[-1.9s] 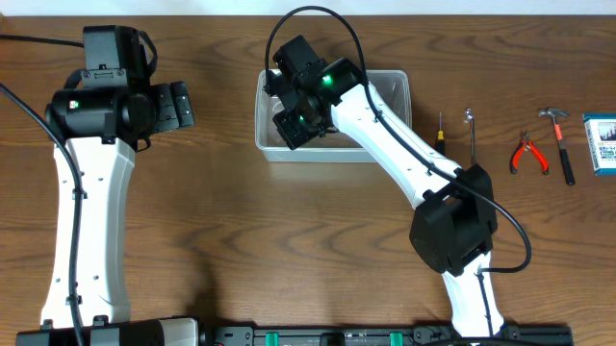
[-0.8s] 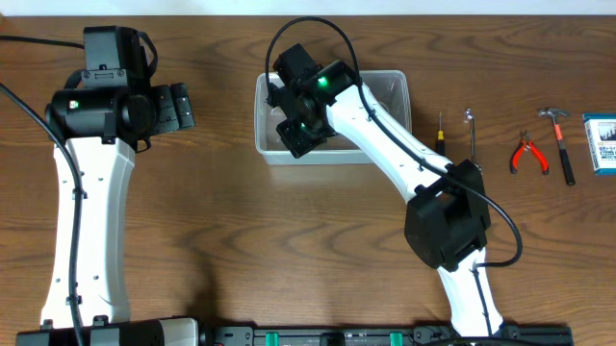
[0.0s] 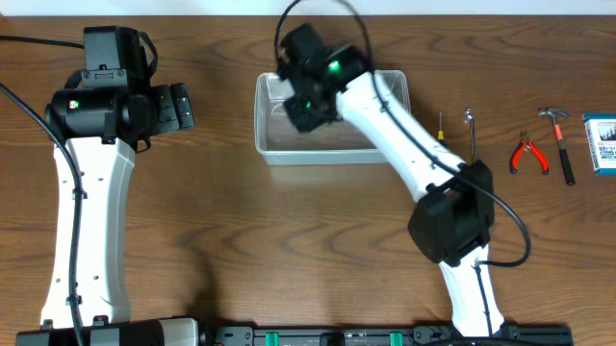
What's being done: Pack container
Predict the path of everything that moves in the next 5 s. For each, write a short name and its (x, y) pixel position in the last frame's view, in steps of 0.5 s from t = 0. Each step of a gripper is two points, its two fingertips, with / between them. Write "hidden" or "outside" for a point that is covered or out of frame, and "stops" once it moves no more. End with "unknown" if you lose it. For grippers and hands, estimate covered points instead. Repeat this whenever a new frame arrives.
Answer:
robot's left gripper: (124, 120)/(179, 109) (124, 121)/(179, 109) (121, 128)/(177, 116) (95, 144)/(152, 127) (84, 152)/(139, 131) (86, 152)/(140, 131) (87, 153)/(141, 133) stops
robot's right gripper: (303, 116)/(312, 111) (375, 74)/(406, 68) (388, 76)/(426, 72) (483, 55)/(550, 65) (477, 128)/(538, 137) (470, 129)/(525, 137) (454, 122)/(505, 129) (449, 131)/(497, 135) (468, 130)/(516, 136) (460, 131)/(506, 136) (457, 134)/(502, 139)

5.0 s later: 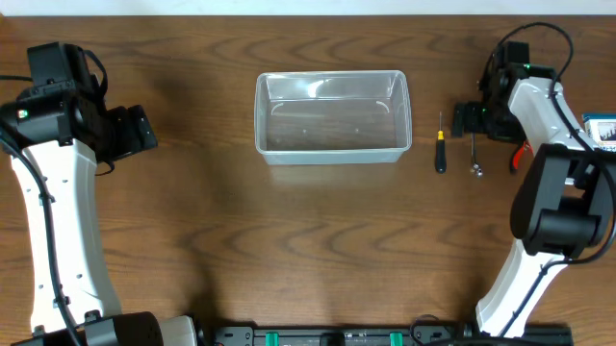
silver socket wrench: (473, 142) (473, 142) (473, 142) (473, 142) (473, 142) (473, 142) (473, 142) (473, 142) (473, 142) (472, 142) (464, 132)
robot's right gripper: (457, 134)/(502, 139) (455, 136)/(500, 141) (453, 142)/(497, 147) (453, 142)/(496, 147) (455, 142)/(494, 147) (460, 143)/(487, 147) (464, 144)/(482, 146) (469, 145)/(477, 146) (470, 142)/(476, 142) (472, 141)/(474, 142) (475, 136)/(475, 136)

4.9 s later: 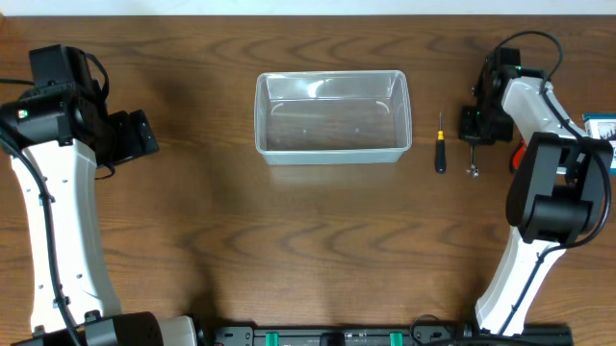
silver socket wrench: (472, 141) (434, 94) (397, 60) (366, 84) (335, 107) (336, 119) (342, 128) (344, 129) (338, 136) (335, 140) (334, 140)
robot's right gripper: (474, 141)/(474, 141) (480, 86)/(480, 86) (375, 62)/(375, 62) (326, 72)/(326, 72) (329, 107)/(329, 107) (334, 123)/(334, 123) (343, 131)/(343, 131) (341, 130)/(342, 128) (341, 141)/(342, 140) (337, 144)/(345, 136) (324, 96)/(360, 66)

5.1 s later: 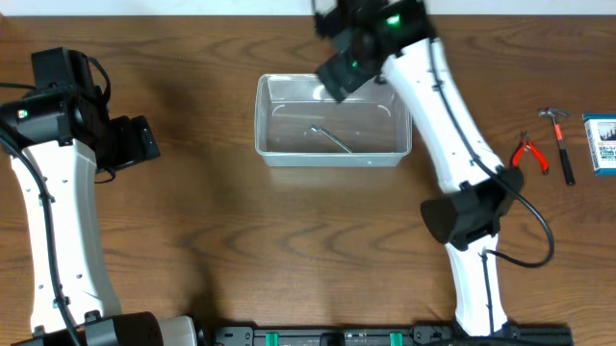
robot's right gripper: (333, 83)/(374, 54) (431, 48)/(490, 42) (455, 88)/(512, 92) (437, 123)/(487, 131) (428, 143)/(473, 151) (433, 146)/(479, 148) (432, 146)/(477, 146) (430, 147)/(475, 147) (426, 150)/(470, 150) stops

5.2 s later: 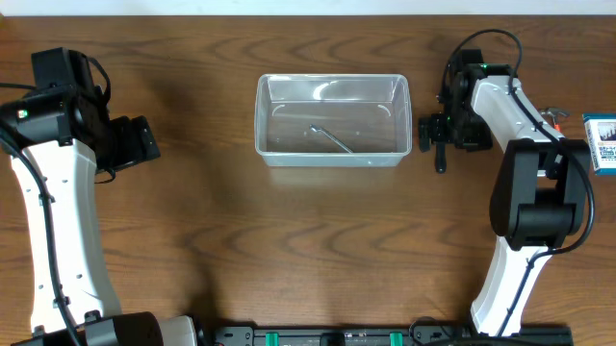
robot's right gripper: (424, 149)/(468, 150) (425, 153)/(468, 154) (425, 154)/(468, 155) (422, 158)/(465, 160) (423, 158)/(465, 160) (424, 157)/(467, 159) (428, 157)/(464, 159) (433, 157)/(458, 158) (435, 152)/(453, 153) (439, 152)/(450, 153) (440, 152)/(448, 152)

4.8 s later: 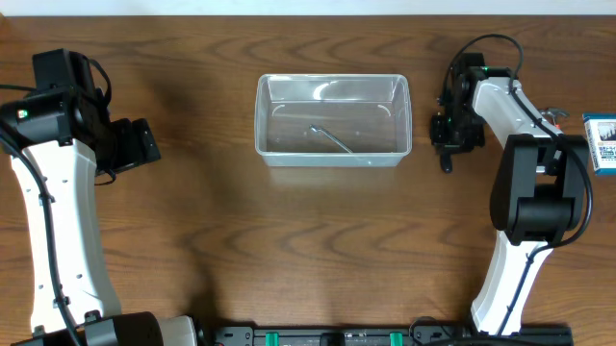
black and yellow screwdriver: (443, 145) (443, 145) (446, 125) (449, 64) (351, 74) (344, 99) (342, 112) (351, 115) (354, 130) hidden hidden
robot's right gripper: (440, 152)/(449, 152) (441, 151)/(447, 152) (444, 130)/(450, 130) (441, 71)/(447, 70) (349, 86)/(354, 81) (342, 108)/(346, 103) (343, 126)/(346, 121) (354, 124)/(358, 120) (356, 140)/(360, 136) (354, 142)/(361, 135) (351, 133)/(360, 125)

